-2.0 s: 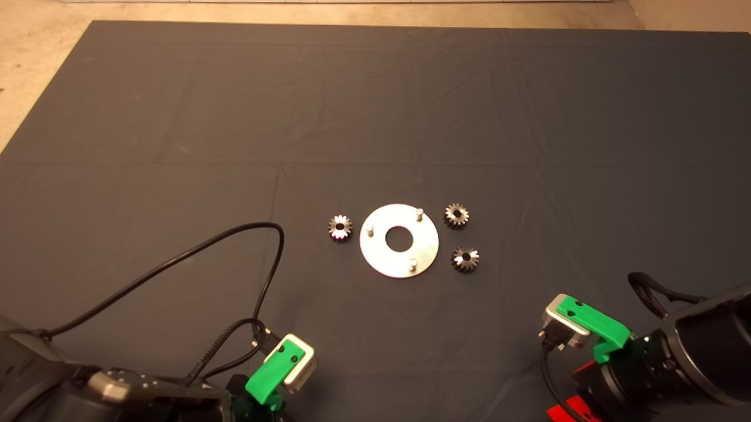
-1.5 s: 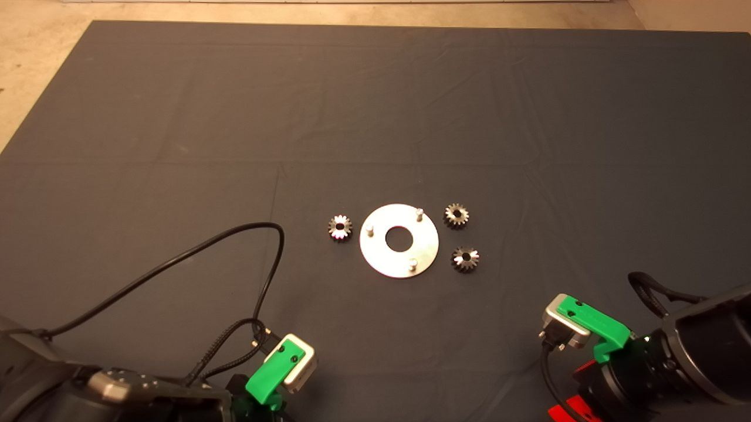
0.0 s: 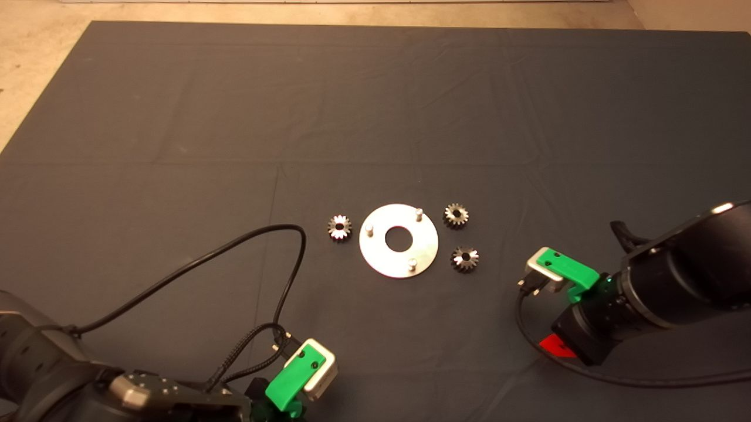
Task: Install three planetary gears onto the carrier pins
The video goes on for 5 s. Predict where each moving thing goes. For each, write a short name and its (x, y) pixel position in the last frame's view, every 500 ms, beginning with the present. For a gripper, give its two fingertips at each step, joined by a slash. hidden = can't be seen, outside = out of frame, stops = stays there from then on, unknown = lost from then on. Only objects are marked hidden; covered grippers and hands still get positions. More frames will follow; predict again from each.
robot's right gripper: (542, 348)/(565, 323) (510, 328)/(533, 304) (506, 308)/(527, 286) (489, 298)/(512, 276) (468, 287)/(490, 265) (468, 286)/(491, 263) (467, 280)/(489, 257) (460, 268)/(482, 245) stops

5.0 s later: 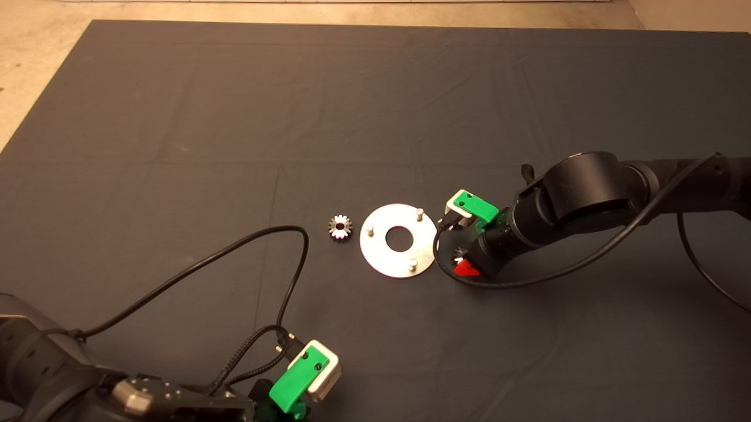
robot's right gripper: (459, 269)/(480, 246) (458, 273)/(479, 250) (458, 275)/(478, 252) (459, 277)/(477, 255) (459, 278)/(477, 256) (460, 286)/(475, 265) (459, 283)/(474, 261) (460, 281)/(473, 262) (459, 278)/(472, 258) (458, 272)/(470, 253) (457, 270)/(468, 252)

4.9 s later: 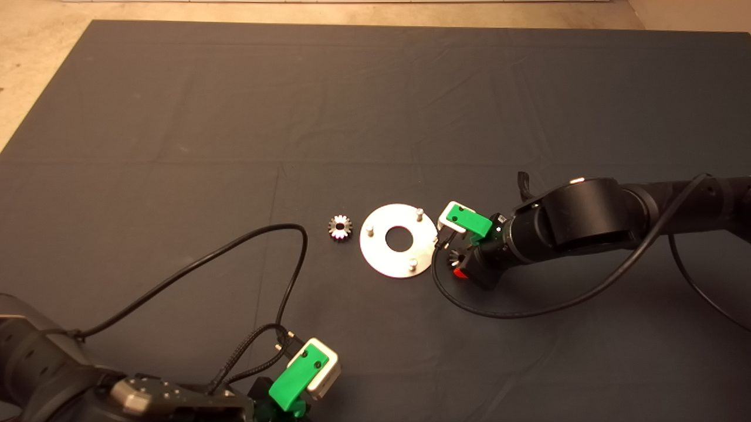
small steel gear: (458, 259) (458, 262) (459, 266) (458, 268) (458, 270) (458, 272) (462, 267) (461, 249) (448, 258) (441, 262) (423, 258)
robot's left gripper: (309, 418)/outside (309, 418)/outside (308, 418)/outside (312, 419)/outside outside (320, 418)/outside (321, 417)/outside (322, 417)/outside (323, 418)/outside (330, 418)/outside (330, 418)/outside
robot's right gripper: (457, 270)/(468, 252) (457, 273)/(468, 254) (458, 279)/(468, 261) (458, 278)/(467, 261) (457, 283)/(466, 267) (459, 285)/(467, 270) (462, 281)/(469, 268) (463, 259)/(471, 246) (450, 268)/(457, 255) (442, 273)/(449, 259) (424, 271)/(431, 257)

